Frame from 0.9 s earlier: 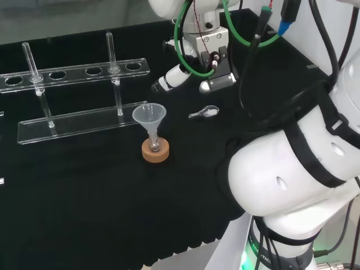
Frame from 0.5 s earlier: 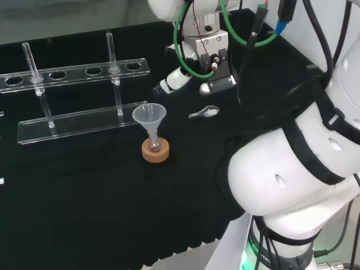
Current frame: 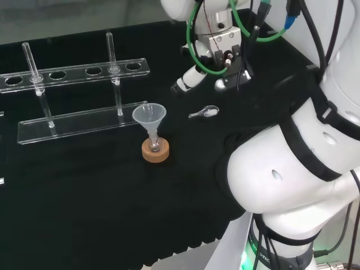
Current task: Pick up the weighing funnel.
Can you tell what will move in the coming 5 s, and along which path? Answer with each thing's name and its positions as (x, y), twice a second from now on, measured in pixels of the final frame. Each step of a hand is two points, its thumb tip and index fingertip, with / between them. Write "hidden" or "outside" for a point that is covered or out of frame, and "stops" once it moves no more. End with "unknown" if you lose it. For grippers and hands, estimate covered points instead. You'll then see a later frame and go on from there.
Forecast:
five-fingered robot hand: (174, 91)/(184, 53) (191, 97)/(191, 59) (202, 99)/(197, 67) (206, 98)/(201, 75) (204, 107)/(200, 85) (202, 114)/(200, 92) (204, 116)/(203, 96) (207, 117)/(205, 99) (207, 118)/(205, 101) (206, 121)/(205, 103) (206, 121)/(206, 104)

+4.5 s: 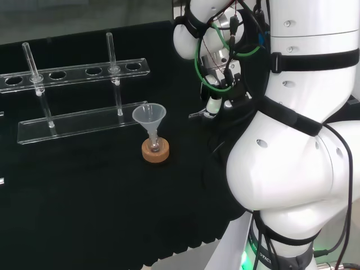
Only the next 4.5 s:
small glass weighing funnel: (205, 112) (205, 112) (205, 112) (204, 112) (206, 111) (207, 110) (208, 106) (210, 102) (209, 93) (208, 87)
five-fingered robot hand: (206, 121)/(205, 103) (206, 121)/(206, 104) (206, 121)/(208, 105) (206, 121)/(209, 106) (208, 121)/(210, 106) (208, 120)/(212, 106) (210, 116)/(214, 102) (212, 111)/(216, 98) (211, 102)/(216, 89) (211, 96)/(216, 83)

